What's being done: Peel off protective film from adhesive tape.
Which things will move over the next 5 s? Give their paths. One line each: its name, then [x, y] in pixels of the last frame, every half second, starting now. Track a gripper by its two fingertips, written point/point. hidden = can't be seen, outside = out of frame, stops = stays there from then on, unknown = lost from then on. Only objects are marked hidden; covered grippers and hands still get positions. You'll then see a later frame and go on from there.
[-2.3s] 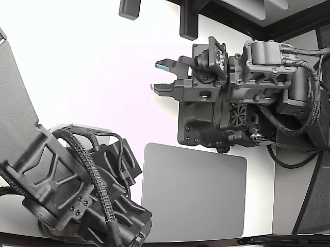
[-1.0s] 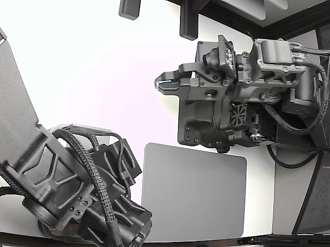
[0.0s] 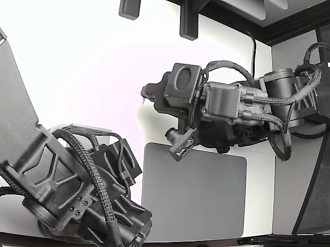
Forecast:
right gripper: [142, 93]/[143, 96] [136, 104]/[137, 108] [126, 108]/[128, 112] [122, 115]/[123, 119] [119, 121]/[121, 125] [118, 123]/[120, 127] [117, 125]/[119, 129] stops

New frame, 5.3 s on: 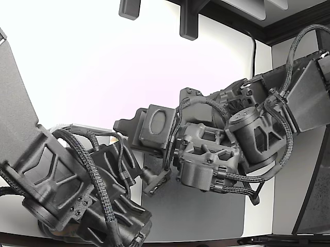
right gripper: [114, 126]/[116, 130] [115, 128]/[118, 131] [117, 129]/[119, 132] [117, 131]/[119, 134] [116, 132]/[118, 136] [115, 133]/[117, 137] [117, 133]/[118, 137] [122, 129]/[122, 134] [136, 104]/[135, 117] [151, 78]/[148, 101] [160, 63]/[156, 91]

